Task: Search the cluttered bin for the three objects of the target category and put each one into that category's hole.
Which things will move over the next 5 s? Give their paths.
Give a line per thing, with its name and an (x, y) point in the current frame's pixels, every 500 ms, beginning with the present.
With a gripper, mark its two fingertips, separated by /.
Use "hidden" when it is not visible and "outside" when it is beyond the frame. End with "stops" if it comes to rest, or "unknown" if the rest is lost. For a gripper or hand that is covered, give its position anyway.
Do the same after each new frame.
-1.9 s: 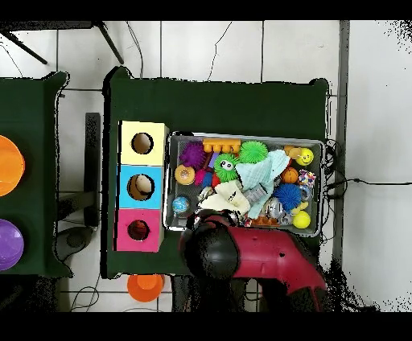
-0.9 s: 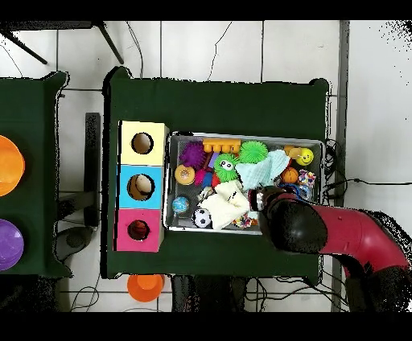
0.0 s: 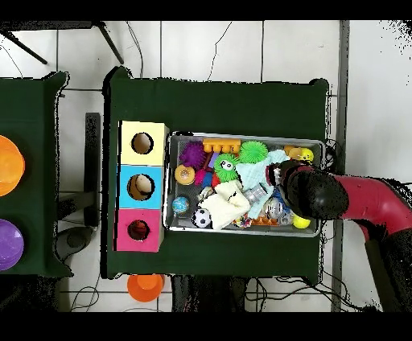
gripper: (280, 163)/(280, 163) (294, 160)/(294, 160) (297, 158)/(297, 158) (297, 156)/(297, 156) (297, 157)/(298, 156) (292, 159)/(303, 153) (287, 153)/(298, 147) (291, 151)/(303, 145) (296, 150)/(307, 145) (290, 153)/(302, 147) (289, 154)/(300, 149)

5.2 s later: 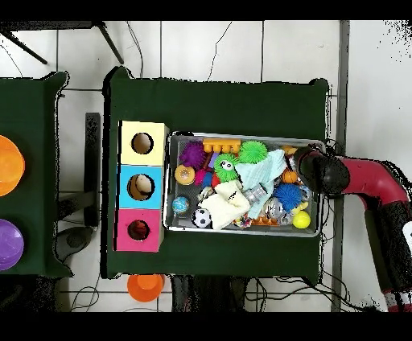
tan toy: (290, 152) (289, 152) (289, 152) (289, 152) (290, 152) (300, 162) (304, 171) (300, 165) (295, 150) (294, 137) (291, 134)
gripper: (289, 153)/(300, 148) (288, 153)/(298, 148) (292, 151)/(292, 151) (291, 150)/(292, 150) (297, 150)/(297, 150) (307, 161)/(307, 161) (311, 173)/(311, 173) (304, 168)/(304, 168) (302, 151)/(302, 151) (303, 136)/(304, 136) (302, 133)/(302, 133)

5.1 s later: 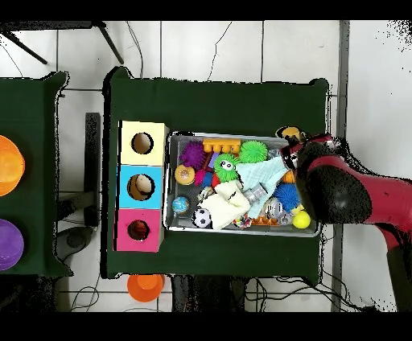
tan toy: (290, 134) (263, 148) (243, 147) (211, 157) (182, 169) (167, 185) (160, 200) hidden hidden hidden hidden
gripper: (300, 135)/(300, 135) (273, 147)/(273, 147) (253, 146)/(253, 146) (220, 155)/(220, 155) (187, 165)/(187, 165) (175, 181)/(175, 181) (167, 195)/(167, 195) (156, 199)/(156, 199) (156, 214)/(156, 213) (155, 225)/(155, 225) (153, 225)/(153, 225)

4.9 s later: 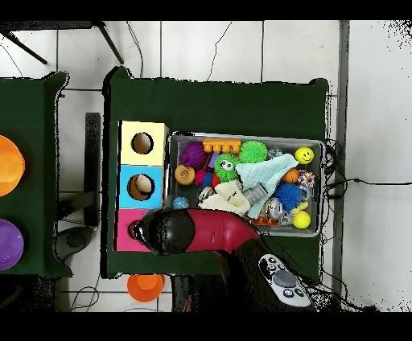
gripper: (153, 224)/(153, 224) (152, 228)/(152, 228) (147, 231)/(147, 231) (144, 230)/(144, 230) (144, 230)/(144, 230) (138, 233)/(150, 227) (138, 234)/(150, 227) (136, 233)/(149, 227) (135, 230)/(147, 223) (137, 226)/(149, 218) (145, 226)/(145, 226)

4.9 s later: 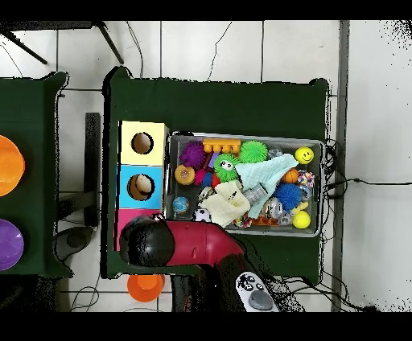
gripper: (141, 226)/(148, 222) (145, 231)/(145, 231) (146, 230)/(146, 230) (148, 229)/(148, 229) (145, 227)/(145, 227) (142, 229)/(142, 229) (141, 230)/(141, 230) (140, 226)/(140, 226) (143, 225)/(143, 225) stops

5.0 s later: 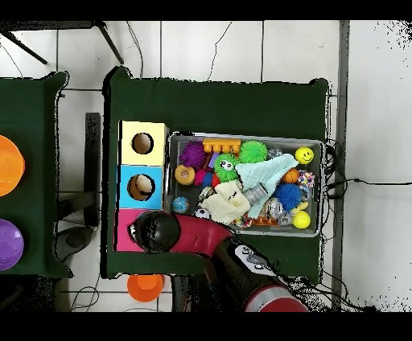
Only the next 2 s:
gripper: (144, 225)/(144, 225) (146, 225)/(146, 225) (151, 231)/(151, 231) (154, 231)/(154, 231) (177, 233)/(177, 233)

